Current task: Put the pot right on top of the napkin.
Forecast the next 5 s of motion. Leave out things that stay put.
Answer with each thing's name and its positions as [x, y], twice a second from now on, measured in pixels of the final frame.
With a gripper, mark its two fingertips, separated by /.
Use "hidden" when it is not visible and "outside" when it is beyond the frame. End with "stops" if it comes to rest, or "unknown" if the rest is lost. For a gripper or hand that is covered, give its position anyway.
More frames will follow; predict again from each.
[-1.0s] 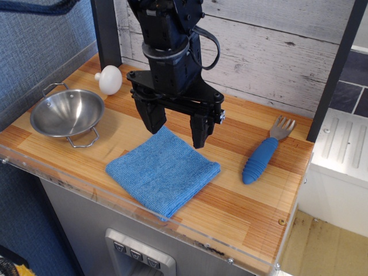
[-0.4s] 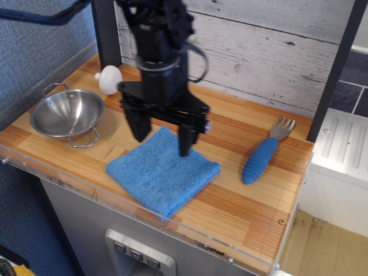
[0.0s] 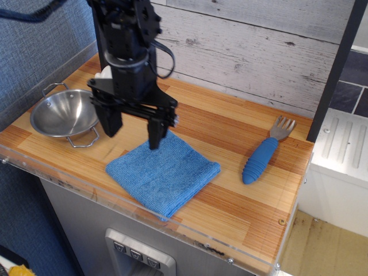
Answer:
steel pot: [68, 114] [68, 114] [68, 114] [69, 113] [70, 112] [65, 119] [90, 125] [123, 131] [151, 145] [154, 158] [154, 163]
black robot gripper: [111, 136]/[154, 150] [91, 122]/[131, 133] [78, 120]/[117, 130] [86, 123]/[109, 132] [92, 124]/[104, 133] [89, 128]/[99, 136] [115, 136]/[125, 144] [148, 144]/[158, 153] [174, 163]/[184, 172] [173, 175]/[187, 185] [157, 173]/[190, 191]

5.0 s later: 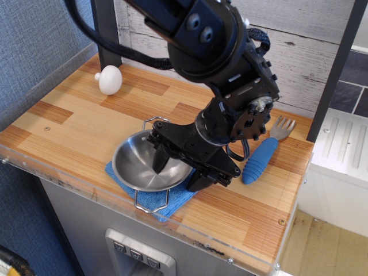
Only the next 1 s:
black robot gripper: [157, 173]/[190, 191] [166, 159]/[207, 182] [155, 148]/[203, 168]

